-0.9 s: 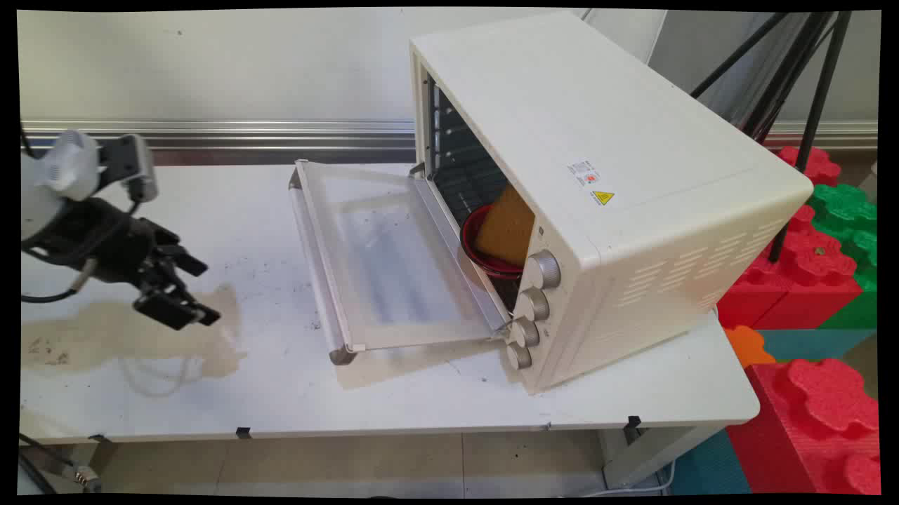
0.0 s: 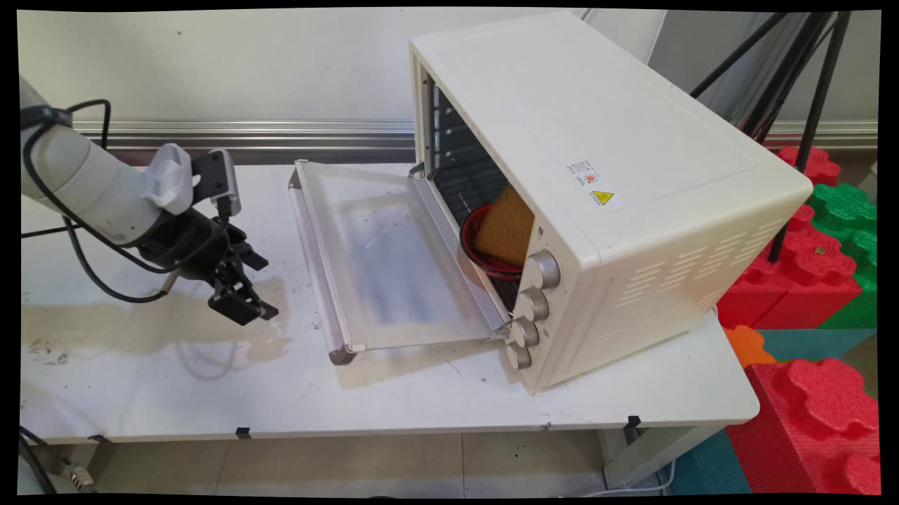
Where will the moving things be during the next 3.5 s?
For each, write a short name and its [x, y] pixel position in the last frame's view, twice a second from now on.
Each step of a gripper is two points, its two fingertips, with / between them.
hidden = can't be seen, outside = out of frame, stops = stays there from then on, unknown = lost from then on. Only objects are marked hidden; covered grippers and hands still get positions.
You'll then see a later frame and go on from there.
glass oven door with handle: [391, 257] [391, 257] [391, 257] [391, 257] [393, 251] [398, 241] [408, 229] [419, 219]
black robot gripper: [274, 314]/[265, 264] [287, 305]/[284, 285] [300, 298]/[300, 291] [311, 298]/[311, 293] [328, 287]/[328, 282] [343, 267]/[343, 261] [353, 243]/[353, 237] [367, 222]/[367, 216]

